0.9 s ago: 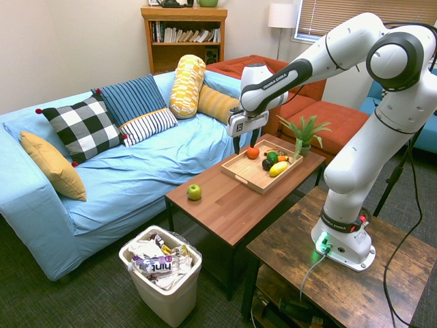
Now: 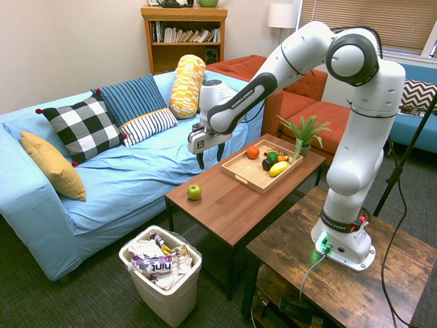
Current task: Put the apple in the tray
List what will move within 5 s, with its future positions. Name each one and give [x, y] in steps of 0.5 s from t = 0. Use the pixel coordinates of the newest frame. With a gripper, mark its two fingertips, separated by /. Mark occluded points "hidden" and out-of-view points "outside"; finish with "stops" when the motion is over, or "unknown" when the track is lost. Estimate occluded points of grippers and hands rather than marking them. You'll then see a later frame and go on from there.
green apple: [194, 192] [194, 192] [194, 192] [194, 192] [194, 192] [197, 183] [207, 157] [227, 159] [241, 163] [245, 169] [247, 171]
robot gripper: [203, 169]/[218, 161] [188, 185]/[203, 176] [185, 189]/[201, 181] [188, 195]/[203, 187] [188, 197]/[202, 190] [191, 189]/[204, 182] [201, 162]/[214, 157] [221, 163]/[234, 159] [235, 166]/[248, 164] [239, 172]/[252, 169] [241, 173]/[254, 171]

